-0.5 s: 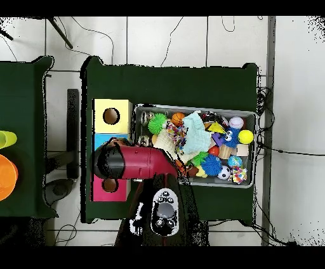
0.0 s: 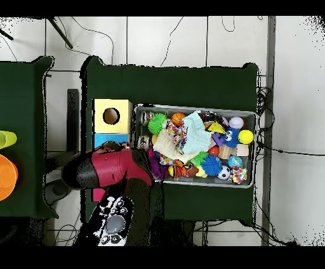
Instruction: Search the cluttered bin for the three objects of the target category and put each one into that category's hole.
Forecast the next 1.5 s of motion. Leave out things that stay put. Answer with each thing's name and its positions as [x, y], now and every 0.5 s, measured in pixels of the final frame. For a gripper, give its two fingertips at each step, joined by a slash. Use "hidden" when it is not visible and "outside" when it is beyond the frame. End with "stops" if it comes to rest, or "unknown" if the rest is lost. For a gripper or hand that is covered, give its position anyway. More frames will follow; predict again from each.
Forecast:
gripper: [130, 143]/[130, 143] [145, 138]/[145, 138] [178, 135]/[178, 135] [174, 134]/[185, 135]

